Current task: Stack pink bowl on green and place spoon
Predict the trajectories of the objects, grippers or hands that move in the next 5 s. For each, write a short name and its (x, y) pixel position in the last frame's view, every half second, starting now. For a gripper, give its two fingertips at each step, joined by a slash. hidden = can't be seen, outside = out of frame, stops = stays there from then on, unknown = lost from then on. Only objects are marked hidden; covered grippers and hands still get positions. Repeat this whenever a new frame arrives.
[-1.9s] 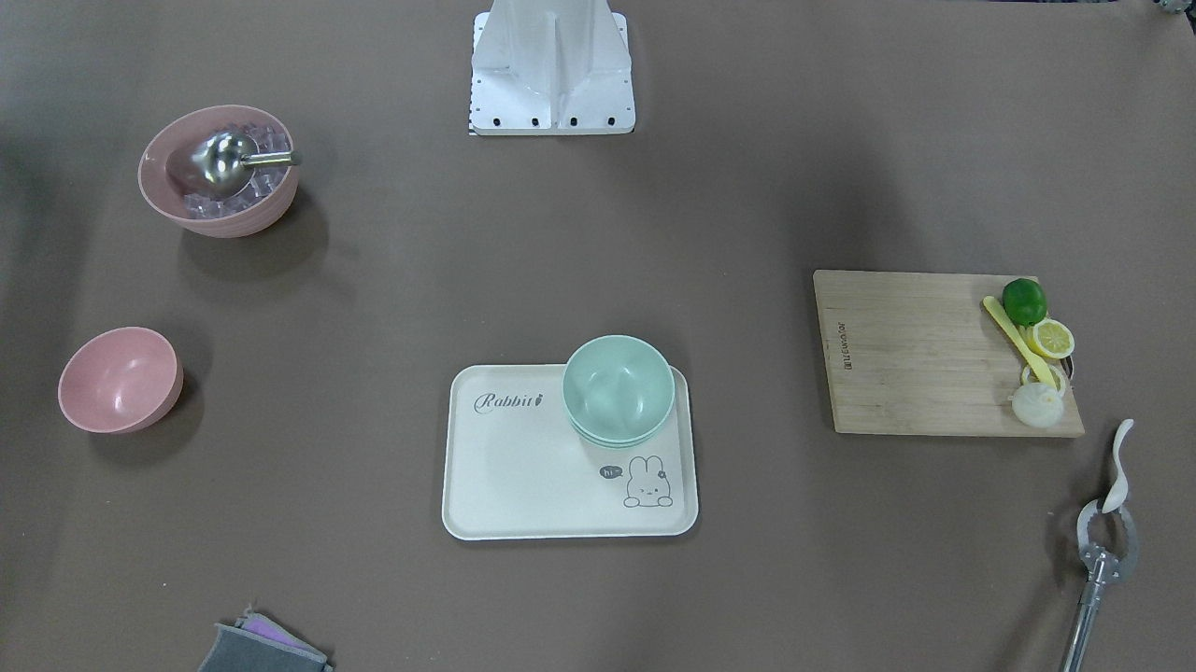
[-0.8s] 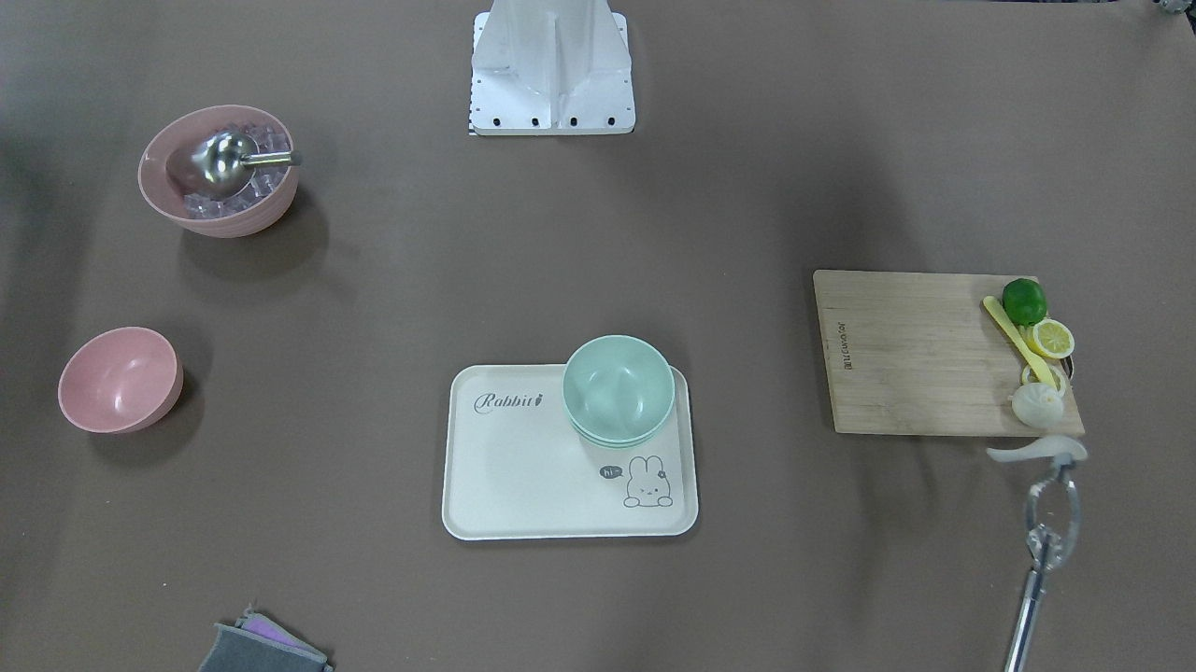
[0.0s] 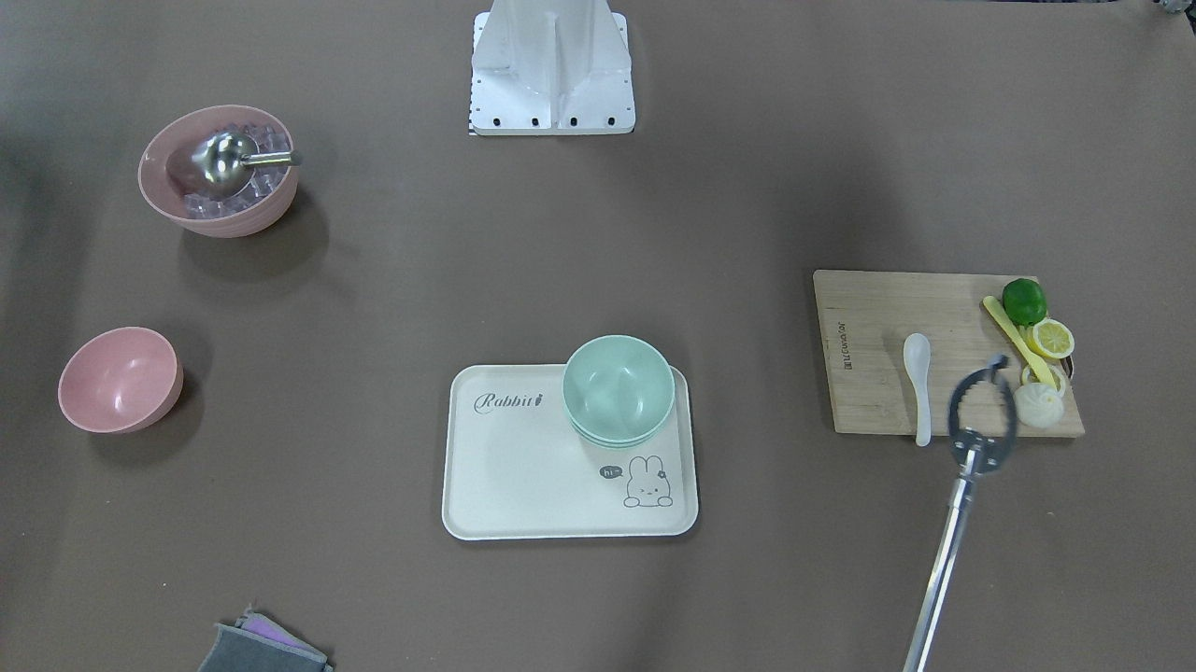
small pink bowl: (120, 379) (120, 379) (120, 379) (120, 379) (120, 379) (120, 379) (120, 379) (120, 379) (131, 383) (146, 389) (250, 418)
robot's left gripper: outside outside outside outside outside/(1176, 339) outside/(1132, 345) outside/(1128, 343) outside/(1125, 342) outside/(1123, 342) outside/(1120, 342) (1194, 378)/(1113, 342)
robot's right gripper: outside outside outside outside outside (49, 364)/outside (89, 393)/(23, 398) (102, 386)/(51, 389) (85, 388)/(81, 388) (101, 403)/(98, 403) (197, 428)/(194, 428)

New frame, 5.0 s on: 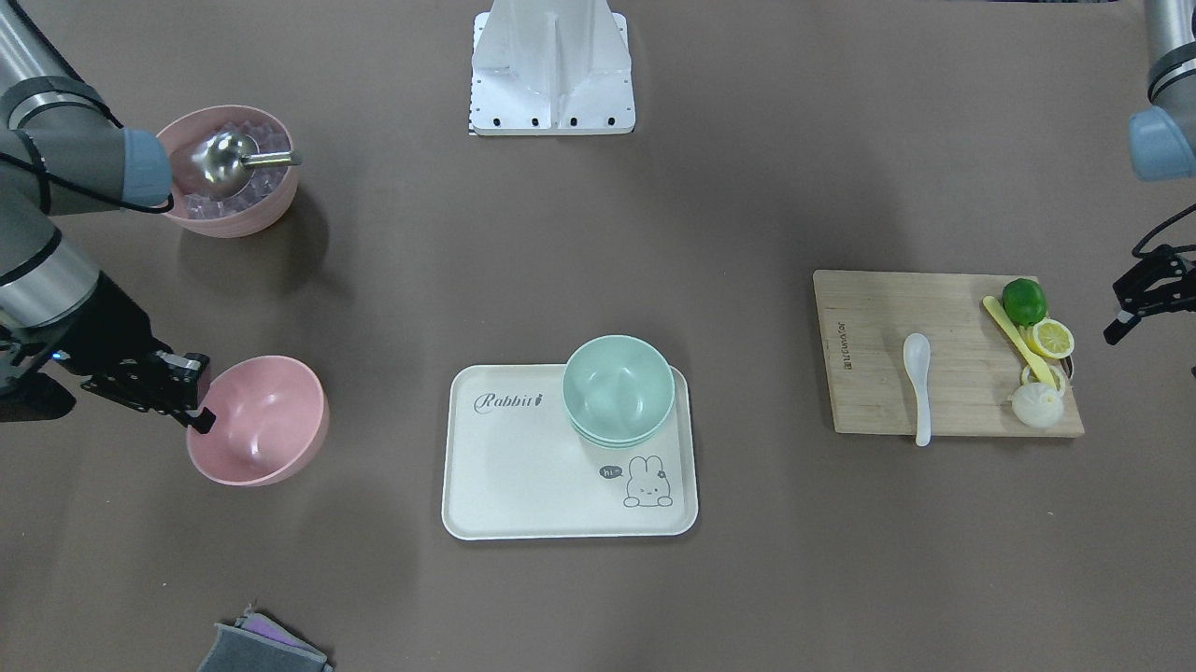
small pink bowl: (258, 420) (392, 399) (526, 379) (600, 372) (619, 376) stops
robot's left gripper: (1194, 378)/(1111, 342) (1179, 378)/(1098, 343) (1175, 377)/(1094, 342) (1174, 377)/(1094, 342) (1172, 376)/(1093, 341) (1171, 376)/(1092, 341) (1172, 376)/(1092, 341) (1172, 376)/(1093, 342) (1155, 382)/(1078, 350) (1036, 409)/(965, 389) (959, 424)/(895, 408)
robot's right gripper: (209, 427)/(206, 427) (361, 396)/(358, 395) (485, 361)/(482, 360) (558, 367)/(555, 366) (565, 371)/(562, 370) (568, 378)/(565, 377) (567, 376)/(564, 376) (579, 378)/(558, 374) (562, 387)/(490, 376) (397, 411)/(317, 410) (193, 430)/(102, 446)

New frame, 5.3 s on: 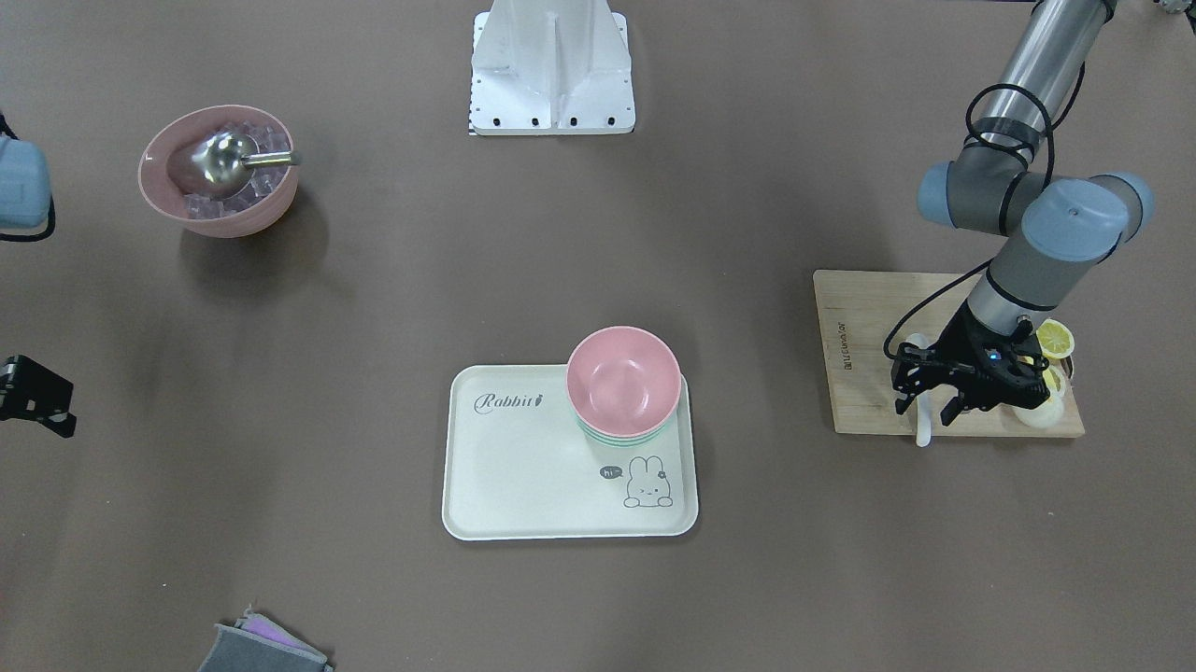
white spoon: (919, 381) (919, 381) (878, 371) (833, 361) (784, 356) (718, 374) (653, 391) (601, 405) (609, 405) stops
robot's left gripper: (948, 422)/(897, 409) (933, 418)/(914, 413) (925, 415)/(912, 412) (890, 401)/(878, 397) (769, 372)/(756, 367) (644, 364)/(632, 358) (599, 405)/(586, 399) (603, 430)/(590, 423) (621, 422)/(610, 415) (643, 424)/(592, 392) (770, 438)/(705, 401)
robot's right gripper: (72, 430)/outside (17, 425)/outside (15, 424)/outside (0, 413)/outside outside outside outside outside outside outside outside

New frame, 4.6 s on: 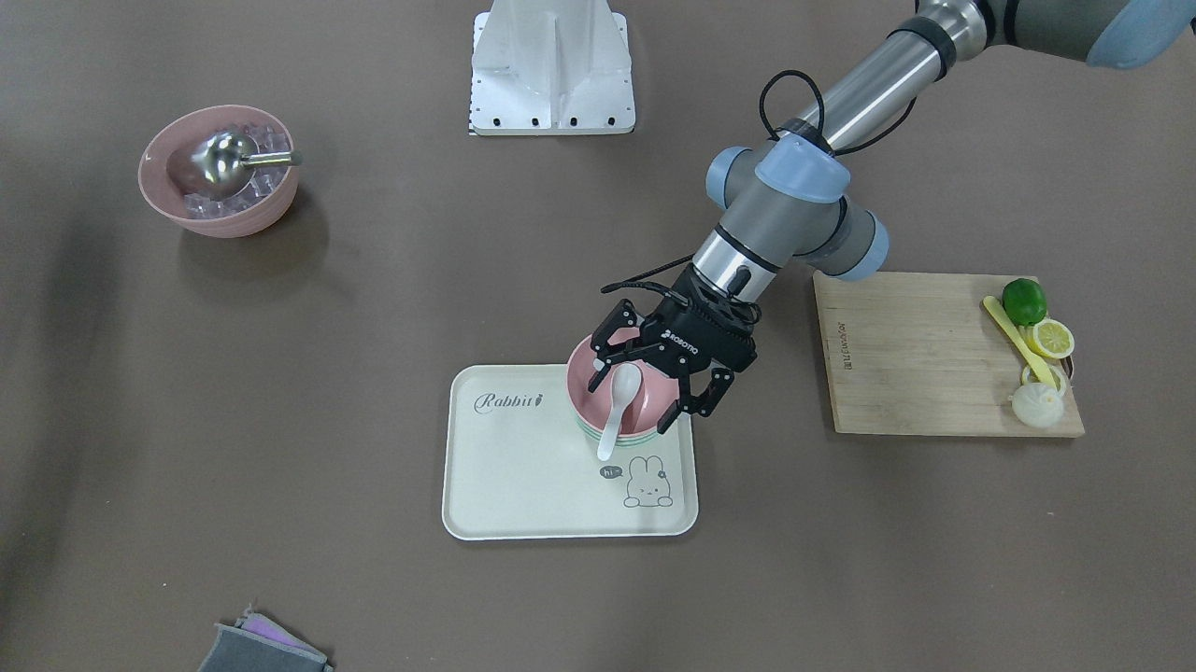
robot's left gripper: (659, 428)/(597, 389) (828, 439)/(763, 405) (1067, 438)/(997, 411) outside outside outside outside outside stops

